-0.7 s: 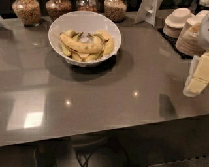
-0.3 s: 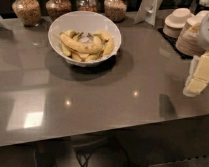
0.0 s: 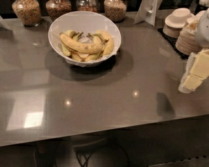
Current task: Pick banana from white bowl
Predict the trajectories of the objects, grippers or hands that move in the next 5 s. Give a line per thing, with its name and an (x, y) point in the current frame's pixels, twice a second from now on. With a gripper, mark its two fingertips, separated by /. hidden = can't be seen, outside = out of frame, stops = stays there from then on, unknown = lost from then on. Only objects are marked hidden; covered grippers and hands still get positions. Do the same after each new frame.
robot gripper: (184, 91)/(185, 31) (162, 80)/(165, 27) (142, 69)/(147, 20) (124, 60)/(130, 14) (104, 53)/(110, 11) (102, 54)/(107, 11) (99, 54)/(104, 12) (93, 49)/(96, 23) (86, 43)/(88, 34) (83, 49)/(83, 36) (80, 53)/(80, 38)

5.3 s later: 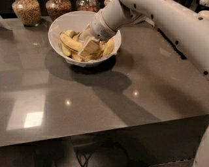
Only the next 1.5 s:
spotted yellow banana: (80, 46) (80, 46) (80, 46) (82, 40)
robot gripper: (81, 56)/(81, 39) (81, 57)/(81, 41) (82, 57)/(81, 42) (85, 50)/(85, 37)

